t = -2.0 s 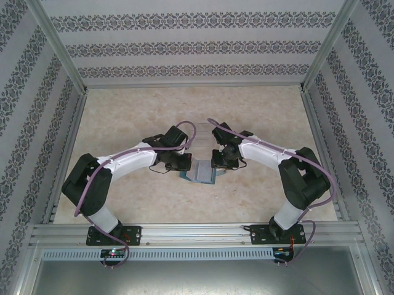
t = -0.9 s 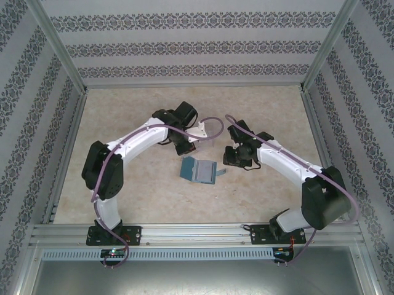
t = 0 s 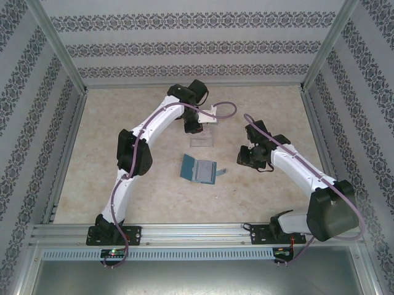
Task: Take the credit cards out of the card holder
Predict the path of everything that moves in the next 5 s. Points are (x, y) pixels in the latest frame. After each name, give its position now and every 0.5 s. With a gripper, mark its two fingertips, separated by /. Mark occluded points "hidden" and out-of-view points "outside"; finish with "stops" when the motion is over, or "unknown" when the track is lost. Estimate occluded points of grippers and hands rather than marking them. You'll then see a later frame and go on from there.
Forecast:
white card with pink pattern: (196, 133) (198, 135) (199, 141) (199, 142) stops
robot's left gripper: (197, 131)/(197, 131) (197, 132)/(197, 132) (197, 138)/(197, 138) (198, 139)/(198, 142) (198, 131)/(199, 135) (198, 132)/(199, 137) (199, 133)/(200, 138) (199, 127)/(203, 131) (194, 143)/(198, 143) (200, 154)/(203, 153) (207, 168)/(207, 168)
robot's right gripper: (241, 161)/(246, 163) (243, 163)/(248, 164) (243, 162)/(249, 164) (243, 163)/(248, 165) (243, 164)/(249, 165) (243, 164)/(249, 166) (243, 164)/(249, 166) (233, 164)/(238, 165) (218, 168)/(223, 170) stops

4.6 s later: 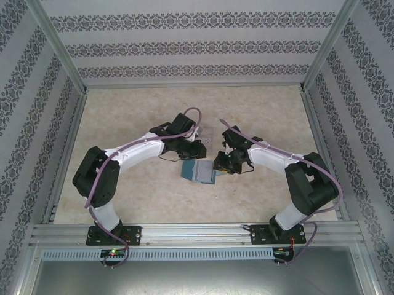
robot's left gripper: (203, 157)/(205, 156) (207, 169)/(207, 169) (203, 171)/(204, 171) (201, 170)/(201, 170) (201, 170)/(201, 170) (201, 170)/(201, 170) (200, 170)/(200, 170) (200, 170)/(200, 170) (199, 165)/(200, 165) (196, 161)/(196, 161) (192, 163)/(193, 163)
robot's right gripper: (216, 169)/(221, 170) (217, 169)/(222, 171) (217, 169)/(222, 171) (216, 169)/(221, 170) (210, 167)/(214, 168) (209, 168)/(212, 169) (209, 167)/(212, 169) (207, 167)/(210, 168) (205, 167)/(210, 168) (204, 166)/(209, 169) (200, 165)/(205, 167)

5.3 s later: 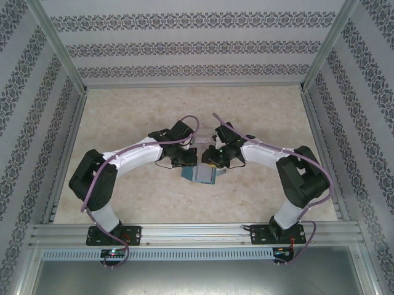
robot's left gripper: (195, 164)/(195, 164) (203, 173)/(204, 173) (201, 172)/(201, 172) (199, 173)/(199, 173) (197, 170)/(197, 170) (191, 166)/(192, 166) (187, 166)/(188, 166) (203, 168)/(204, 168) (204, 170)/(204, 170) (196, 171)/(196, 171) (196, 171)/(196, 171)
robot's right gripper: (203, 162)/(208, 164) (213, 160)/(218, 162) (207, 164)/(212, 166) (204, 166)/(209, 169) (203, 166)/(209, 169) (201, 166)/(207, 169) (198, 165)/(204, 168) (211, 157)/(217, 160) (211, 160)/(216, 163) (203, 164)/(209, 166) (201, 166)/(207, 169)

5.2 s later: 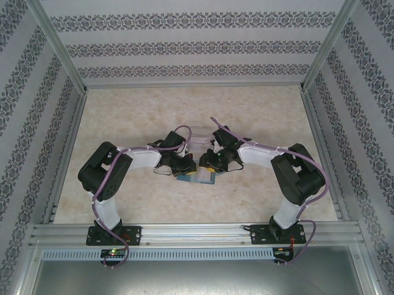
robot's left gripper: (196, 171)/(196, 171) (193, 164)/(194, 163) (189, 159)/(190, 158) (204, 168)/(204, 168) (199, 170)/(200, 170) (198, 170)/(199, 170) (199, 170)/(199, 169) (198, 169)/(199, 168) (186, 152)/(187, 152) (178, 153)/(178, 152) (175, 153)/(176, 152)
robot's right gripper: (201, 166)/(206, 169) (197, 165)/(202, 168) (194, 163)/(199, 165) (209, 159)/(214, 163) (204, 167)/(210, 170) (202, 169)/(208, 171) (201, 168)/(207, 171) (200, 166)/(206, 169) (192, 163)/(199, 167) (181, 165)/(190, 169) (173, 169)/(182, 172)

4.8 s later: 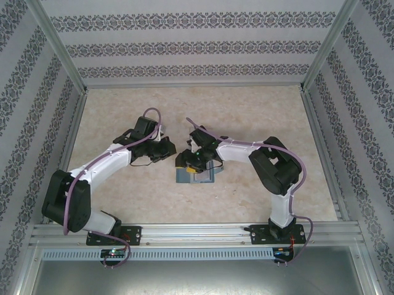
robot's left gripper: (175, 152)/(176, 152) (175, 153)/(176, 153) (186, 156)/(186, 156) (192, 168)/(192, 168) (193, 168)/(194, 168) (192, 170)/(194, 169) stops
robot's right gripper: (177, 167)/(187, 170) (173, 170)/(183, 173) (187, 167)/(197, 170) (198, 164)/(205, 167) (199, 165)/(204, 167) stops

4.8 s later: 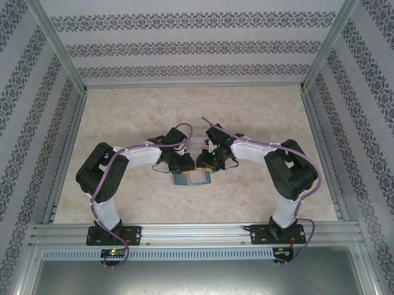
robot's left gripper: (191, 171)/(193, 170) (189, 169)/(193, 168) (187, 170)/(192, 169) (187, 172)/(192, 170) (189, 171)/(191, 170) (185, 172)/(187, 171) (180, 171)/(181, 171) (179, 170)/(180, 170) (182, 168)/(182, 168) (184, 170)/(186, 170) (187, 173)/(188, 172)

